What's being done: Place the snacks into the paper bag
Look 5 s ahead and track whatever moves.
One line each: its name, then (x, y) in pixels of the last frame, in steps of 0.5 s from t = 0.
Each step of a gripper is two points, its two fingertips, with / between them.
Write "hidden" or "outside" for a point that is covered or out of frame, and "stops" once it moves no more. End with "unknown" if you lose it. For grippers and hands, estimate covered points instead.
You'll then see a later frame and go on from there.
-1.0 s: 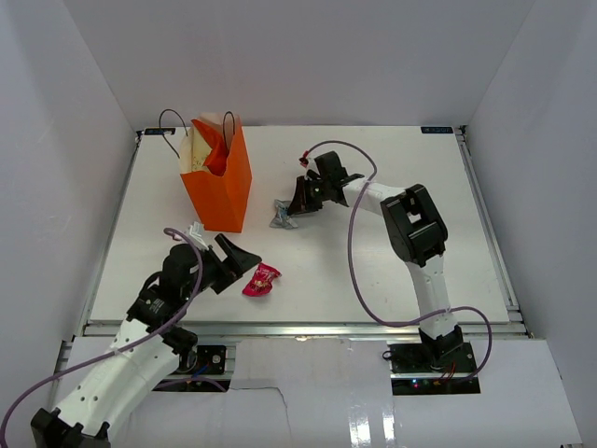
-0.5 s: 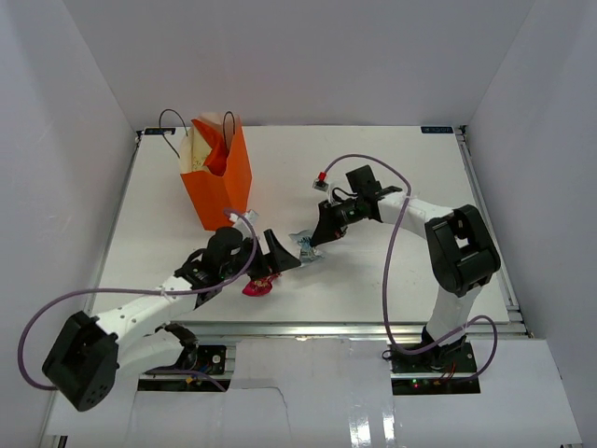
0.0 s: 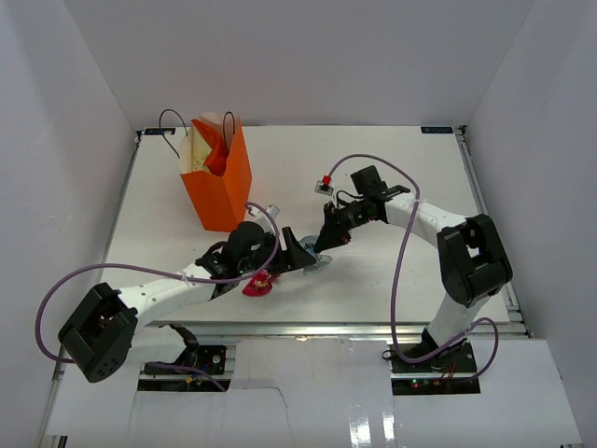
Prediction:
silver-blue snack packet: (313, 254) (314, 261) (297, 259) (247, 192) (197, 129) (192, 127) (199, 142) (195, 159) stops
robot's left gripper: (299, 263)/(315, 260) (310, 264)/(312, 263) (295, 262)/(296, 262) (247, 195)/(249, 195) (187, 134)/(190, 134) (180, 134)/(183, 133) (187, 150)/(201, 146) (175, 135)/(201, 127) (173, 193)/(201, 186) (206, 275)/(220, 256) (222, 292)/(227, 266)
robot's right gripper: (313, 250)/(313, 249) (313, 259)/(313, 257) (320, 252)/(320, 232) (328, 226)/(332, 198) (330, 240)/(335, 213) (329, 242)/(332, 216) (328, 253)/(328, 228) (326, 276)/(310, 246) (302, 298)/(278, 274) (273, 292)/(260, 274) (270, 288)/(267, 283)

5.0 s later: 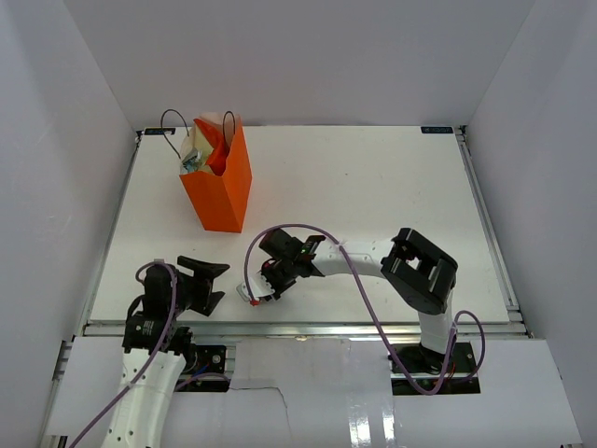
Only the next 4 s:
pink-red snack packet: (263, 278) (256, 239) (204, 143) (190, 138) (192, 132) (187, 148) stops
robot's left gripper: (222, 292)/(227, 266) (223, 289)/(228, 264) (225, 277)/(231, 254) (225, 276)/(231, 254) (225, 276)/(231, 254) (224, 275)/(231, 253) (214, 255)/(231, 242) (200, 234)/(223, 231) (195, 231)/(220, 228)
robot's right gripper: (270, 288)/(267, 283) (264, 248)/(262, 243) (203, 154)/(205, 149) (191, 149)/(194, 146) (189, 141)/(198, 134) (182, 146)/(195, 134) (278, 167)/(293, 139) (397, 218)/(425, 204) (408, 217)/(440, 207)

